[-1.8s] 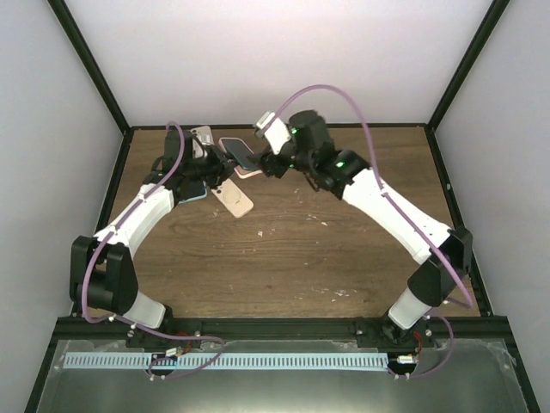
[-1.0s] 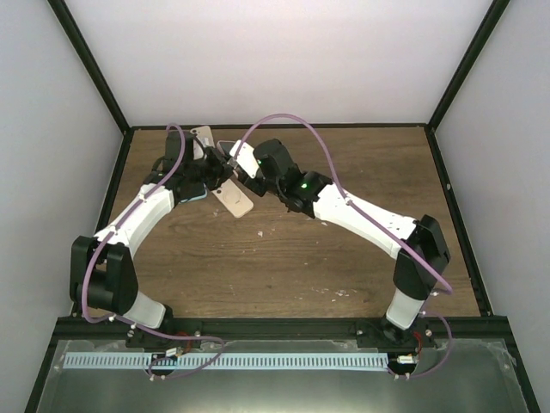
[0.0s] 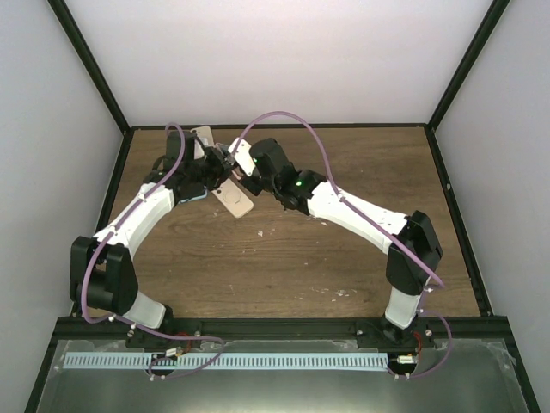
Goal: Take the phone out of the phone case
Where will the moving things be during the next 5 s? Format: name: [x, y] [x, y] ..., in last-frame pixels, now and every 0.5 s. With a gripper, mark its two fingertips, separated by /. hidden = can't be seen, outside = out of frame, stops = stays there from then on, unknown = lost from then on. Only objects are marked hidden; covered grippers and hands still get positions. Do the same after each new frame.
pink phone case: [235, 160] [237, 158] [238, 157] [237, 157] [234, 156] [270, 177] [295, 189] [297, 193] stops
teal phone with black screen: [236, 157] [239, 153] [243, 151] [251, 142] [283, 118] [308, 142] [319, 137] [319, 138] [319, 138] [309, 129] [281, 132]
robot's left gripper: [237, 165]/[238, 163] [238, 161]/[239, 159] [238, 160]/[239, 158] [228, 161]/[229, 159] [230, 160]/[232, 158] [270, 185]/[271, 183] [292, 193]/[293, 192] [291, 196]/[299, 191] [282, 196]/[302, 184] [253, 165]/[271, 150] [238, 151]/[247, 134]
robot's right gripper: [244, 163]/[246, 160] [248, 158]/[250, 156] [252, 155]/[254, 153] [270, 138]/[272, 137] [295, 129]/[297, 128] [320, 155]/[322, 154] [330, 150]/[333, 149] [330, 151]/[333, 150] [330, 150]/[332, 149] [326, 136]/[328, 135] [284, 148]/[286, 147]

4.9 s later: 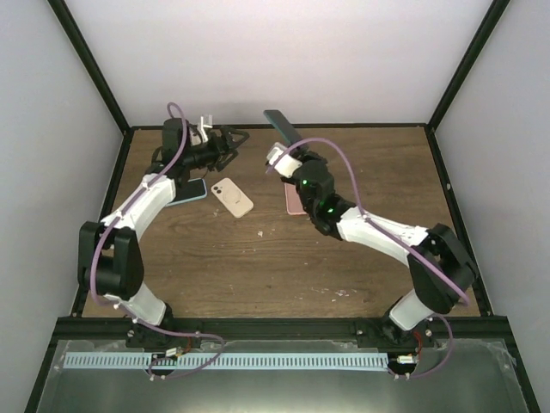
teal phone with black screen: [284, 131] [265, 138] [258, 150] [256, 156] [249, 158] [255, 164] [272, 175] [275, 175] [304, 174] [325, 189] [327, 193]
robot's left gripper: [238, 152]/[248, 135] [240, 150]/[246, 134] [242, 151]/[246, 141] [243, 148]/[244, 146] [237, 150]/[237, 149] [245, 151]/[245, 151] [264, 162]/[264, 162] [265, 160]/[265, 161] [239, 146]/[248, 148] [216, 147]/[231, 144] [210, 149]/[226, 144]
robot's right gripper: [292, 144]/[294, 142] [271, 153]/[272, 152] [264, 167]/[265, 165] [262, 174]/[265, 167] [239, 192]/[252, 161] [269, 174]/[288, 147] [278, 174]/[282, 167] [278, 176]/[278, 175] [312, 173]/[313, 172] [338, 192]/[339, 192] [333, 190]/[334, 190]

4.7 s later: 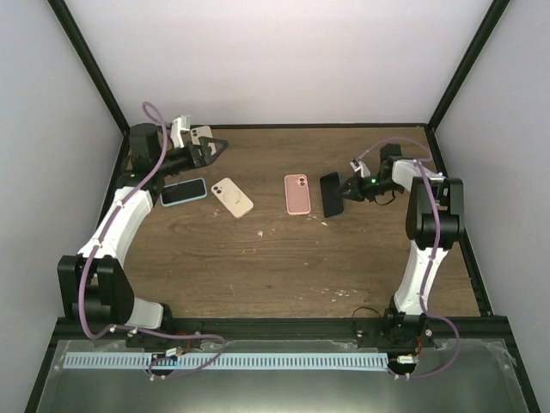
pink phone case: [297, 194] [297, 194] [293, 195] [289, 195] [285, 195] stops
teal phone with black screen: [332, 194] [325, 192] [319, 194] [313, 197] [308, 199] stops
phone in beige case: [232, 197] [232, 197] [232, 197] [232, 197] [232, 197] [232, 197] [232, 197] [232, 198] [228, 203] [221, 210] [221, 210]
robot's left gripper: [212, 148]/[227, 143] [210, 150]/[226, 144] [211, 151]/[226, 144] [210, 154]/[226, 147] [207, 154]/[225, 147] [199, 163]/[221, 159] [221, 182]/[244, 189] [232, 181]/[252, 195] [220, 193]/[241, 211] [200, 213]/[223, 225] [210, 205]/[230, 215]
robot's right gripper: [337, 194]/[338, 195] [330, 192]/[331, 193] [321, 193]/[321, 194] [310, 196]/[313, 200] [306, 193]/[320, 202] [304, 193]/[320, 201] [303, 189]/[318, 197] [310, 168]/[328, 171] [314, 166]/[332, 170] [313, 166]/[331, 170] [313, 164]/[328, 166]

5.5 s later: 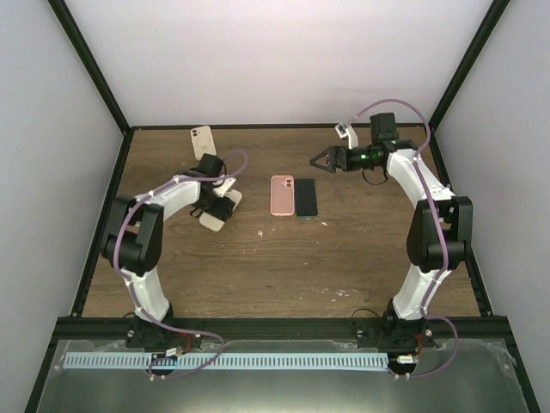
phone in beige case: [221, 211] [255, 195] [263, 195] [267, 193] [272, 188] [279, 177] [279, 179] [279, 177] [269, 170] [258, 157] [259, 152]
robot's left gripper: [211, 205]/[230, 215] [244, 192]/[259, 204] [249, 189]/[265, 207] [255, 189]/[270, 209] [254, 180]/[271, 207] [271, 183]/[278, 214] [277, 189]/[277, 195] [277, 184]/[277, 187] [266, 168]/[268, 172] [249, 160]/[252, 161] [253, 157]/[254, 157]
robot's right gripper: [311, 163]/[327, 163] [299, 170]/[307, 158] [291, 168]/[298, 163] [280, 185]/[284, 185] [283, 183]/[284, 183] [298, 172]/[299, 174] [299, 177]/[299, 179] [300, 174]/[301, 182] [310, 150]/[313, 158] [312, 142]/[320, 141] [294, 145]/[294, 142]

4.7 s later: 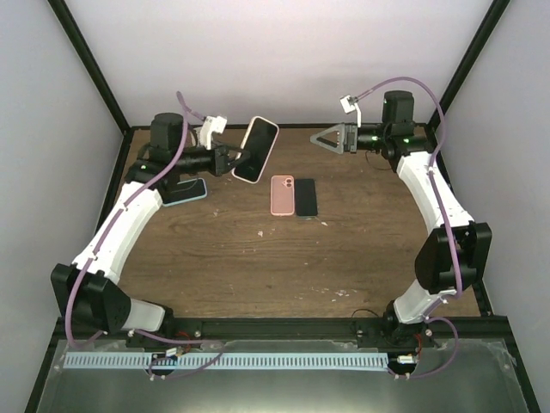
phone in beige case: [255, 150] [263, 154] [267, 157] [270, 161] [272, 165] [279, 166] [279, 165] [281, 167] [282, 168] [282, 167] [279, 162]
robot's left gripper: [247, 153]/[249, 154] [254, 158]/[255, 158] [258, 160]/[258, 161] [263, 166]/[263, 166] [261, 165]/[262, 168] [246, 180]/[248, 186] [252, 190]/[254, 197] [252, 190]/[254, 196] [251, 189]/[253, 195] [251, 188]/[253, 193] [250, 183]/[253, 187]
robot's right gripper: [311, 139]/[314, 137] [288, 145]/[288, 143] [283, 145]/[282, 144] [279, 152]/[278, 151] [279, 153]/[279, 153] [285, 154]/[285, 154] [286, 154]/[285, 153] [287, 157]/[286, 155] [287, 159]/[286, 157] [287, 158]/[286, 156] [285, 154]/[285, 153]

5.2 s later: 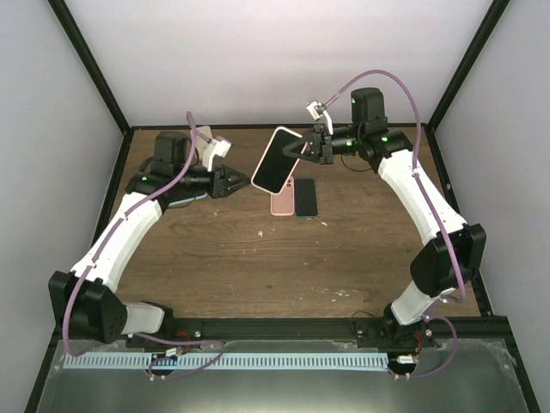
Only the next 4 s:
phone in beige case: [278, 160] [283, 169] [281, 165] [278, 166] [276, 163] [275, 170] [277, 179] stops
robot's left gripper: [245, 177]/[249, 181] [234, 179]/[242, 183] [249, 187]/[254, 196] [247, 183]/[253, 190] [244, 181]/[247, 185] [243, 183]/[244, 185] [234, 182]/[237, 184] [245, 193]/[244, 201] [250, 196]/[248, 205]
robot's right gripper: [283, 152]/[283, 151] [289, 158]/[288, 157] [287, 154]/[287, 152] [285, 156]/[284, 155] [280, 154]/[280, 153] [279, 158]/[279, 156] [287, 165]/[285, 164] stops

